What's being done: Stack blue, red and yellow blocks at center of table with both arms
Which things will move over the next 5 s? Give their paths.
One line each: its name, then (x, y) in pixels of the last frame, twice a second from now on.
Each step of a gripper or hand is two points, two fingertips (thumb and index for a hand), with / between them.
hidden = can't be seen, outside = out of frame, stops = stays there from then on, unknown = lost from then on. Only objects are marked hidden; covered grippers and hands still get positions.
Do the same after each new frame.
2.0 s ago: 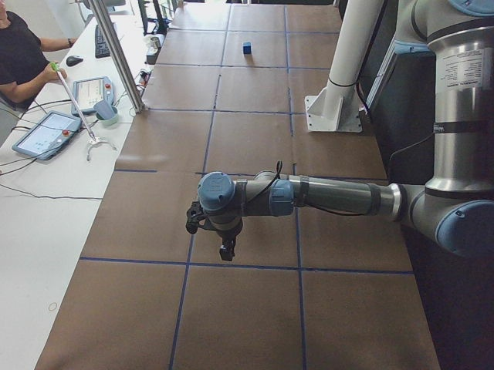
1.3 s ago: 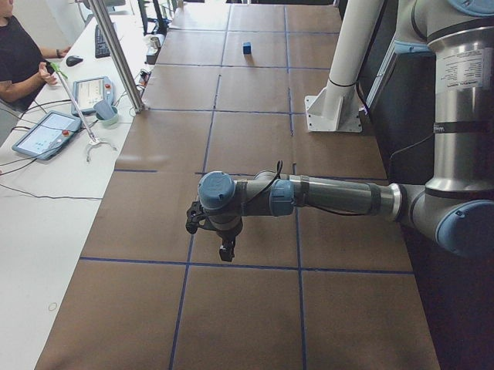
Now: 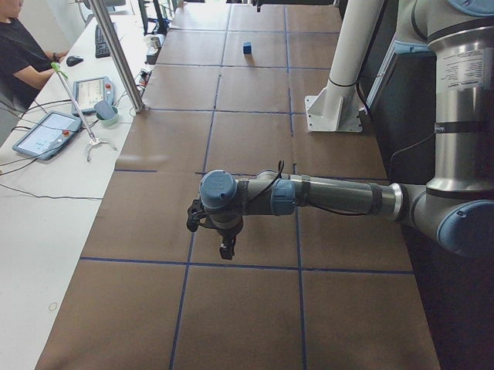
blue block: (247, 48) (247, 48) (247, 48) (247, 48) (246, 52) (244, 65) (242, 78) (243, 90) (244, 102) (245, 108) (245, 109)
robot's right gripper: (260, 15)/(256, 9) (253, 35)/(249, 29) (251, 44)/(248, 38) (251, 51)/(248, 44) (249, 52)/(247, 48) (243, 55)/(242, 51) (243, 80)/(243, 76) (243, 99)/(244, 94) (244, 109)/(245, 103) stops

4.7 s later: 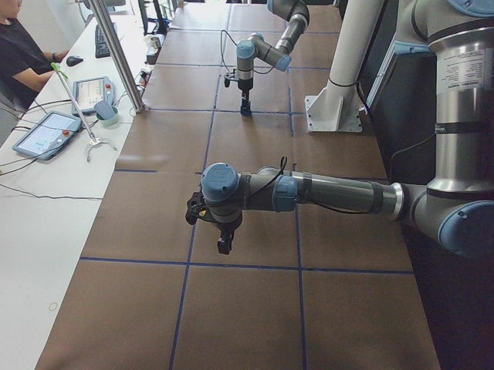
red block: hidden hidden hidden (247, 190) (247, 190) (247, 190) (247, 190) (247, 188) (246, 186) (235, 150) (238, 131)
robot's left gripper: (229, 248)/(236, 222) (229, 247)/(236, 220) (228, 232)/(236, 208) (233, 202)/(246, 185) (237, 196)/(251, 182) (242, 192)/(254, 177) (244, 196)/(256, 181) (243, 196)/(254, 182) (244, 190)/(251, 182) (234, 155)/(239, 146) (240, 121)/(243, 112)
robot's right gripper: (246, 112)/(246, 106) (244, 110)/(245, 100) (235, 78)/(237, 71) (238, 59)/(238, 52) (240, 58)/(239, 51) (240, 59)/(239, 52) (240, 59)/(239, 52) (240, 58)/(239, 51) (240, 58)/(239, 51) (237, 54)/(237, 47) (236, 45)/(236, 38)

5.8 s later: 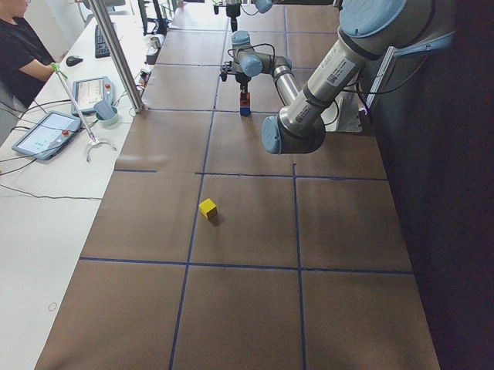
hand on the right: outside outside outside outside outside outside (65, 49)/(70, 42) outside outside (61, 58)/(66, 53) outside
robot's left gripper: (245, 104)/(246, 97) (245, 104)/(245, 97) (245, 105)/(246, 98) (245, 104)/(245, 97) (245, 105)/(246, 98) (246, 105)/(246, 97) (244, 98)/(245, 86) (234, 105)/(238, 92) (214, 147)/(225, 134) (198, 195)/(214, 182) (198, 212)/(213, 198)

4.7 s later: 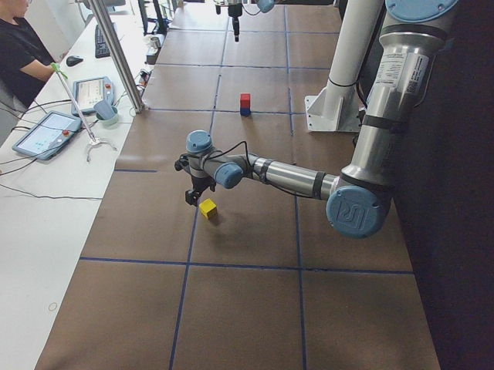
yellow block: (208, 209) (208, 209) (208, 209) (208, 209) (219, 171) (230, 133) (237, 113) (242, 103) (248, 92) stops
robot's left gripper: (197, 205)/(213, 192) (198, 213)/(214, 199) (200, 214)/(216, 200) (204, 214)/(218, 201) (206, 195)/(214, 186) (224, 141)/(227, 131) (246, 104)/(246, 96) (253, 95)/(253, 88) (249, 93)/(249, 86) (246, 93)/(246, 86) (245, 94)/(245, 87)

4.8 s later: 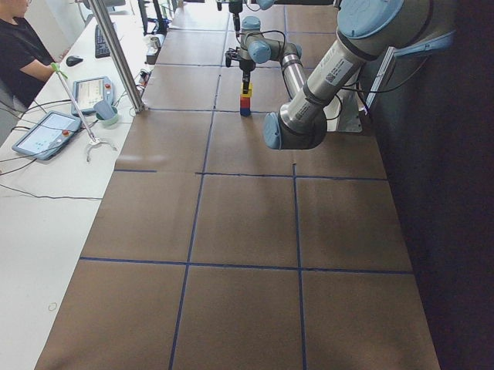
hand on the left: outside outside outside outside outside (29, 23)/(32, 20) (37, 38)/(42, 38) (46, 52)/(52, 55) (52, 62)/(59, 68) (54, 64)/(63, 71) (56, 66)/(66, 75)
robot's left gripper: (245, 94)/(246, 87) (245, 95)/(245, 88) (244, 95)/(244, 88) (243, 96)/(243, 89) (243, 96)/(243, 89) (243, 96)/(243, 89) (243, 96)/(243, 89) (243, 96)/(243, 89) (243, 95)/(244, 83) (240, 92)/(241, 79) (231, 116)/(237, 101)
robot's right gripper: (239, 38)/(238, 32) (239, 38)/(238, 32) (239, 38)/(238, 32) (239, 38)/(238, 32) (239, 38)/(238, 32) (240, 38)/(238, 32) (240, 39)/(238, 32) (239, 39)/(238, 32) (239, 39)/(238, 32) (238, 36)/(237, 30) (236, 23)/(234, 18)

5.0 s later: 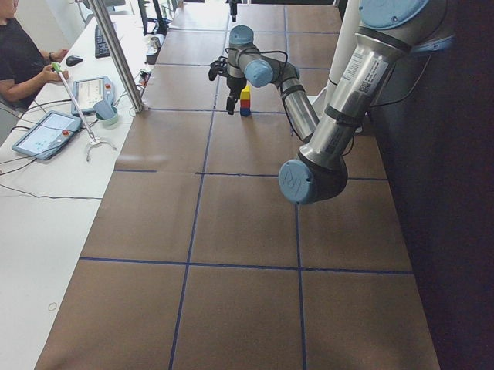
robot's left gripper: (231, 116)/(237, 101) (214, 162)/(225, 144) (212, 232)/(223, 207) (217, 250)/(226, 223) (219, 260)/(226, 233) (219, 261)/(226, 233) (216, 258)/(224, 231) (217, 260)/(224, 233) (219, 260)/(225, 233) (222, 257)/(228, 230) (223, 259)/(229, 231)
robot's right gripper: (236, 23)/(234, 18) (240, 10)/(237, 4) (248, 5)/outside (254, 3)/outside (259, 3)/outside stops

